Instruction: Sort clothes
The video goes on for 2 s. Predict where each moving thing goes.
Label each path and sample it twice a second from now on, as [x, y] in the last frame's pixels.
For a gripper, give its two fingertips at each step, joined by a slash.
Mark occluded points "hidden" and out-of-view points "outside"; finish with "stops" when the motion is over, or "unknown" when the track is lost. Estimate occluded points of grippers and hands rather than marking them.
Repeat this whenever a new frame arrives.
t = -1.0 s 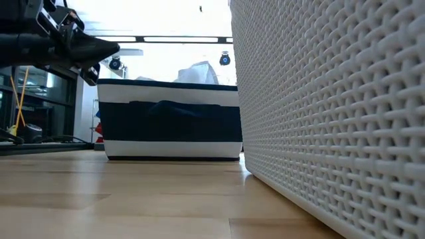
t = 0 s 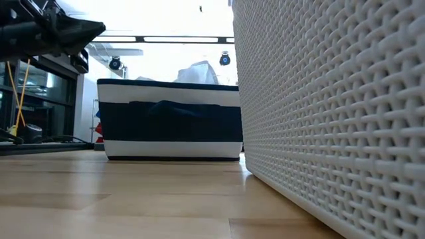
black robot gripper: [105, 29]/[103, 25] [104, 38]/[102, 34] [103, 47]/[102, 44] [102, 54]/[102, 51] [102, 54]/[102, 51]

